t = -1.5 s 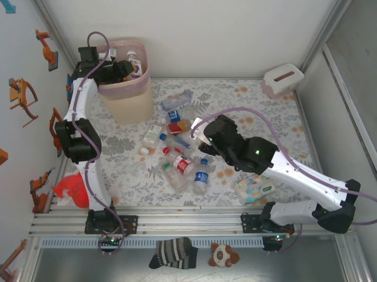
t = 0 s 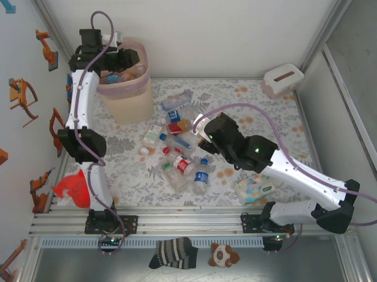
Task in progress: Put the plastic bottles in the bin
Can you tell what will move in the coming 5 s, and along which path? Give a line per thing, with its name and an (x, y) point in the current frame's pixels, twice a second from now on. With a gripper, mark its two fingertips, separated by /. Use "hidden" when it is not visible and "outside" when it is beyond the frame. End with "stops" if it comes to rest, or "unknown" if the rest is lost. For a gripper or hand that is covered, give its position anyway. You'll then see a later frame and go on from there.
Pepsi bottle with blue cap: (201, 177) (201, 177) (201, 177) (201, 177) (204, 179) (208, 167) (211, 155) (209, 136) (205, 126) (202, 126) (201, 126)
robot's left gripper: (136, 60)/(140, 58) (145, 74)/(151, 74) (144, 94)/(152, 95) (148, 103)/(156, 105) (148, 103)/(156, 105) (150, 103)/(160, 106) (158, 101)/(167, 105) (170, 102)/(177, 114) (190, 115)/(188, 140) (204, 124)/(200, 149) (206, 123)/(201, 146)
robot's right gripper: (204, 136)/(218, 119) (196, 135)/(212, 128) (196, 156)/(212, 155) (199, 166)/(214, 169) (198, 171)/(212, 174) (202, 169)/(212, 172) (206, 148)/(218, 148) (204, 124)/(216, 119) (199, 124)/(205, 111) (198, 129)/(199, 112) (197, 129)/(199, 111)

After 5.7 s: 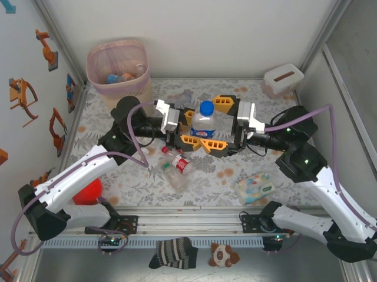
Pepsi bottle with blue cap: (203, 123) (182, 92) (133, 58) (104, 53) hidden hidden hidden hidden hidden hidden (104, 79)
robot's left gripper: (206, 124)/(204, 141) (187, 96)/(193, 109) (123, 61)/(135, 64) (101, 59)/(112, 58) (102, 73)/(115, 70) (105, 82)/(119, 79) (108, 84)/(122, 80) (104, 75)/(121, 70) (102, 67)/(121, 63) (129, 97)/(147, 99) (135, 129)/(154, 133)
robot's right gripper: (200, 138)/(206, 106) (205, 129)/(218, 105) (203, 130)/(218, 109) (204, 131)/(218, 110) (205, 132)/(220, 112) (208, 135)/(223, 114) (210, 135)/(225, 114) (210, 134)/(226, 114) (206, 133)/(222, 114) (205, 131)/(221, 113) (203, 131)/(219, 113)

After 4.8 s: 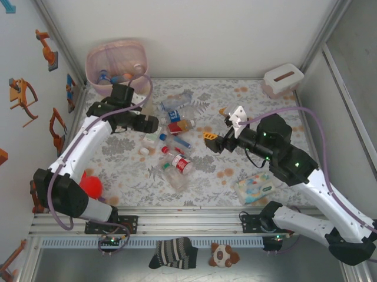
square bottle with white cap: (151, 137) (151, 137) (151, 137) (151, 137) (149, 133) (143, 116) (134, 91) (125, 66) (119, 59) (114, 65) hidden
robot's left gripper: (135, 119)/(154, 123) (138, 130)/(156, 136) (142, 136)/(158, 142) (144, 135)/(157, 140) (144, 135)/(155, 139) (142, 118)/(154, 123) (136, 91)/(148, 97) (117, 61)/(131, 65) (111, 58)/(124, 58) (110, 77)/(122, 74) (111, 79)/(124, 75)

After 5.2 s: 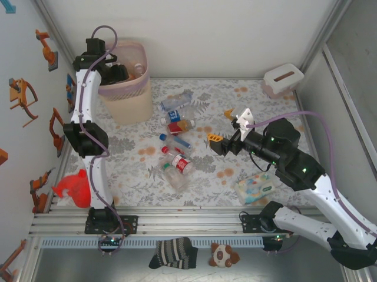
robot's left gripper: (111, 81)/(124, 76) (110, 85)/(126, 79) (103, 79)/(122, 73) (96, 70)/(116, 64) (113, 73)/(133, 70) (145, 87)/(162, 91) (174, 86)/(185, 96) (175, 87)/(186, 96) (178, 90)/(188, 99) (175, 93)/(185, 101) (178, 97)/(186, 104)
robot's right gripper: (208, 133)/(224, 115) (206, 133)/(222, 115) (206, 133)/(222, 115) (206, 132)/(222, 114) (204, 131)/(220, 114) (204, 126)/(222, 112) (212, 123)/(232, 110) (217, 124)/(237, 112) (218, 124)/(238, 112) (215, 124)/(236, 112) (208, 126)/(227, 114)

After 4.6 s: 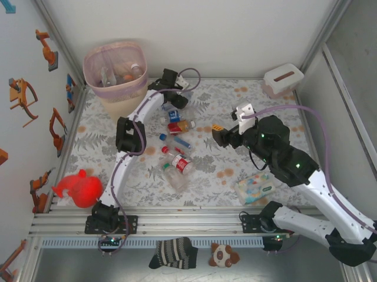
pale blue clear bottle: (176, 101) (176, 101) (176, 99) (167, 82) (154, 62) (135, 50) (123, 56) (129, 64) hidden hidden (135, 67)
robot's left gripper: (176, 94)/(185, 101) (178, 98)/(186, 104) (178, 95)/(185, 101) (177, 67)/(186, 74) (171, 49)/(181, 57) (137, 39)/(149, 42) (118, 49)/(128, 43) (126, 65)/(135, 57) (131, 74)/(139, 67) (130, 76)/(140, 67) (125, 69)/(138, 59)
robot's right gripper: (214, 124)/(234, 112) (208, 126)/(227, 113) (208, 123)/(228, 111) (209, 121)/(229, 109) (208, 119)/(228, 105) (202, 119)/(221, 105) (204, 118)/(223, 104) stops

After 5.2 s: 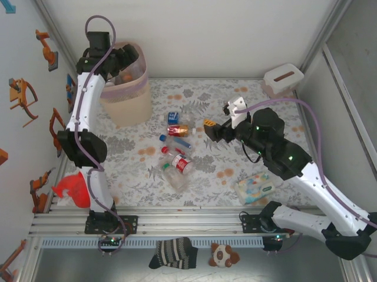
robot's left gripper: (121, 64)/(135, 53) (122, 73)/(135, 65) (126, 78)/(140, 75) (151, 107)/(163, 113) (165, 139)/(167, 160) (169, 157)/(164, 176) (174, 163)/(167, 180) (177, 167)/(169, 183) (178, 168)/(170, 184) (178, 169)/(170, 185) (176, 171)/(170, 186)
robot's right gripper: (205, 119)/(224, 105) (203, 119)/(221, 106) (200, 119)/(218, 106) (202, 118)/(221, 106) (209, 120)/(228, 108) (208, 123)/(227, 110) (210, 129)/(228, 113) (212, 131)/(230, 115) (213, 130)/(231, 114) stops

